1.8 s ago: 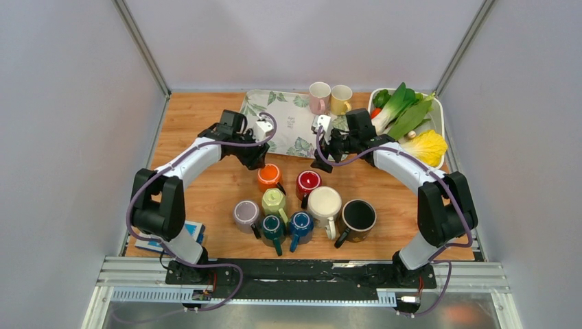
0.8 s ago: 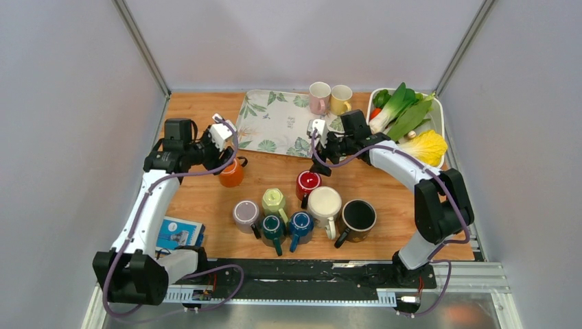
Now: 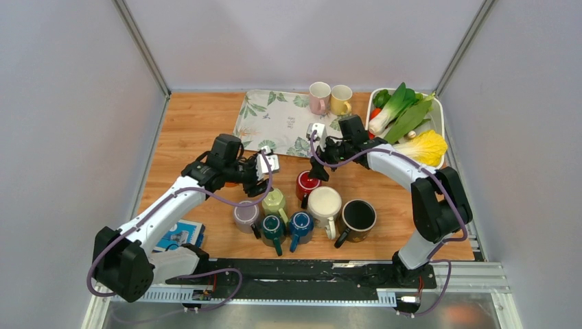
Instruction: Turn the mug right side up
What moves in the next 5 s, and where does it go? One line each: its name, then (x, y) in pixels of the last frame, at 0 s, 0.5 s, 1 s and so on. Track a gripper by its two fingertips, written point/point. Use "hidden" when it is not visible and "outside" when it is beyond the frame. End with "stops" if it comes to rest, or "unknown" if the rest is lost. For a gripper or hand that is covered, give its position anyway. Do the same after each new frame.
light green mug: (275, 203) (270, 192) (265, 181) (260, 171) (256, 166) (255, 163) (254, 160) (255, 158) (267, 128) (274, 103) (275, 103)
robot's left gripper: (271, 174)/(273, 190) (270, 177)/(272, 192) (264, 159)/(268, 173) (246, 144)/(255, 153) (238, 132)/(251, 138) (232, 133)/(245, 138) (232, 133)/(245, 138) (231, 133)/(244, 138) (235, 123)/(247, 132) (244, 110)/(254, 125) (266, 110)/(272, 122)
robot's right gripper: (308, 176)/(313, 157) (308, 176)/(313, 156) (305, 173)/(311, 153) (287, 174)/(292, 152) (263, 181)/(270, 160) (267, 168)/(278, 151) (265, 175)/(271, 160) (267, 170)/(268, 168) (276, 159)/(277, 157) (284, 113)/(284, 113) (285, 121)/(284, 121)

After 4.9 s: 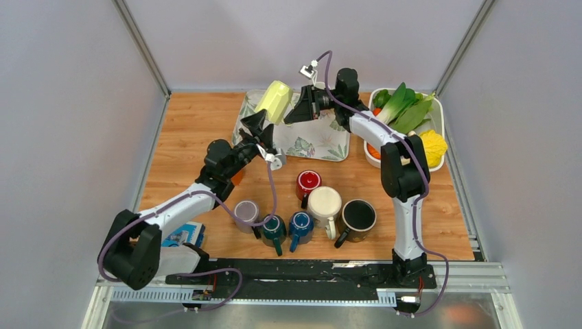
light green mug: (275, 102) (274, 106) (273, 113) (275, 138) (275, 144) (274, 143) (286, 123) (293, 107) (297, 100) (300, 96) (301, 94)
robot's left gripper: (266, 111)/(272, 123) (267, 106)/(267, 107) (262, 110)/(262, 110) (267, 134)/(268, 135) (268, 138)/(268, 138) (261, 133)/(270, 141) (226, 111)/(244, 116) (226, 118)/(244, 123) stops
robot's right gripper: (285, 121)/(284, 120) (286, 127)/(285, 127) (295, 119)/(298, 111) (301, 142)/(303, 123) (287, 149)/(286, 136) (290, 148)/(289, 145) (296, 127)/(298, 125) (297, 116)/(300, 115) (301, 110)/(304, 109) (301, 108)/(307, 108) (297, 110)/(307, 109)

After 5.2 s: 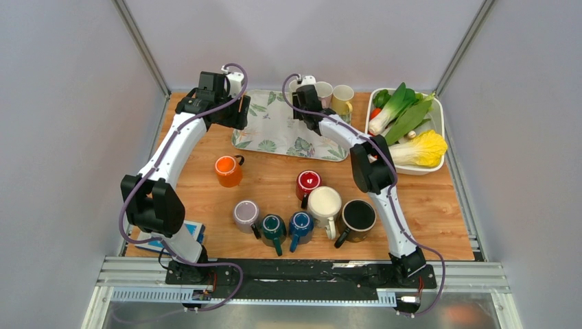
dark green mug: (273, 231) (273, 231) (273, 231) (273, 231) (273, 231) (273, 231) (273, 231) (273, 231) (273, 229) (274, 211) (270, 184)
robot's left gripper: (231, 119)/(247, 123) (232, 119)/(248, 124) (232, 119)/(248, 124) (237, 130)/(252, 138) (245, 144)/(254, 159) (250, 164)/(255, 182) (272, 203)/(270, 223) (268, 200)/(269, 219) (273, 201)/(274, 219) (275, 182)/(277, 200) (264, 154)/(271, 167)
robot's right gripper: (298, 111)/(306, 110) (304, 111)/(307, 111) (297, 112)/(310, 113) (294, 118)/(317, 118) (301, 153)/(316, 134) (309, 172)/(313, 148) (310, 167)/(317, 142) (318, 164)/(329, 138) (322, 168)/(335, 145) (321, 162)/(334, 140) (314, 150)/(329, 131)

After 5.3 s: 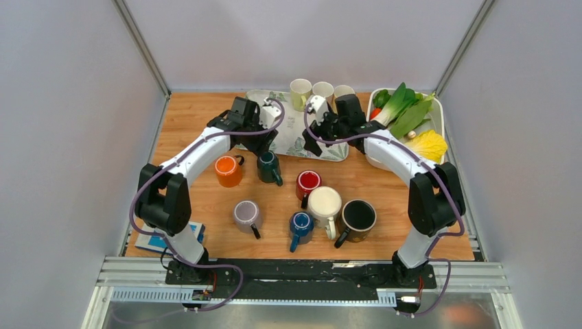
dark green mug: (268, 168) (268, 166) (267, 164) (268, 155) (268, 140) (269, 124) (270, 125) (268, 128) (266, 131) (260, 141) (258, 149)
robot's left gripper: (256, 142)/(267, 151) (254, 142)/(266, 148) (236, 132)/(252, 138) (231, 133)/(247, 138) (226, 135)/(241, 146) (238, 133)/(246, 150) (258, 128)/(262, 139) (261, 128)/(262, 131) (257, 128)/(257, 128) (247, 124)/(247, 124) (253, 145)/(253, 145)
robot's right gripper: (304, 148)/(317, 129) (277, 178)/(284, 155) (278, 175)/(285, 162) (280, 175)/(282, 172) (284, 163)/(286, 161) (280, 137)/(281, 136) (278, 146)/(278, 146) (279, 148)/(279, 148) (283, 138)/(281, 138) (299, 125)/(309, 103) (282, 158)/(282, 136)

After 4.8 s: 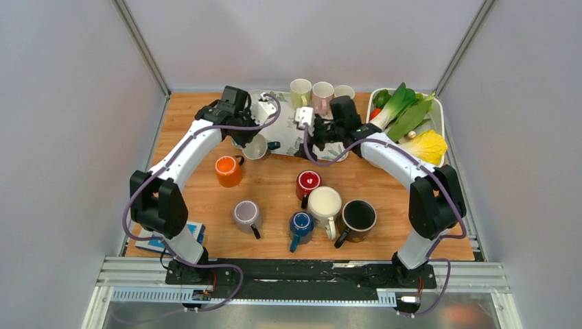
dark green mug: (257, 147) (260, 153) (261, 155) (258, 153) (268, 126) (275, 110) (278, 100) (279, 98) (279, 93) stops
robot's left gripper: (251, 140)/(251, 140) (253, 147)/(253, 147) (256, 149)/(256, 149) (238, 132)/(257, 139) (205, 114)/(228, 117) (207, 120)/(229, 123) (210, 120)/(232, 123) (210, 124)/(232, 128) (211, 126)/(232, 130) (213, 127)/(234, 131) (226, 138)/(244, 144)
robot's right gripper: (294, 155)/(298, 130) (281, 159)/(280, 140) (277, 156)/(277, 153) (274, 155)/(275, 151) (284, 128)/(286, 126) (283, 116)/(286, 114) (281, 112)/(284, 112) (282, 108)/(287, 108) (281, 100)/(289, 100) (280, 107)/(296, 106) (281, 129)/(304, 121)

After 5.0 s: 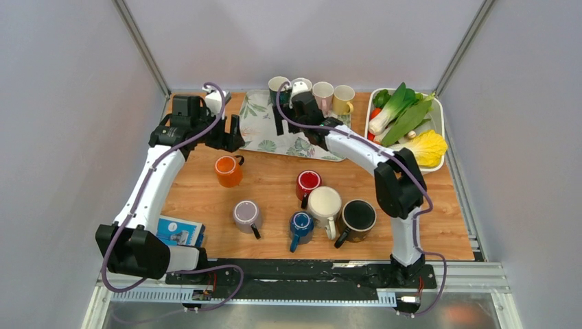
blue mug: (301, 228) (301, 228) (301, 228) (301, 228) (301, 228) (299, 226) (285, 211) (274, 182) (271, 171) stops
robot's left gripper: (225, 137)/(244, 142) (241, 153)/(254, 167) (266, 158)/(276, 175) (288, 188)/(294, 203) (299, 208)/(303, 222) (290, 199)/(295, 214) (273, 181)/(282, 193) (259, 154)/(272, 161) (247, 141)/(263, 149) (242, 168)/(257, 178) (248, 181)/(260, 193)
robot's right gripper: (279, 124)/(302, 118) (311, 159)/(327, 139) (323, 175)/(336, 152) (329, 163)/(346, 143) (328, 168)/(345, 149) (325, 164)/(342, 145) (318, 152)/(335, 133) (306, 149)/(321, 129) (293, 161)/(306, 139) (285, 172)/(298, 153) (287, 170)/(304, 154)

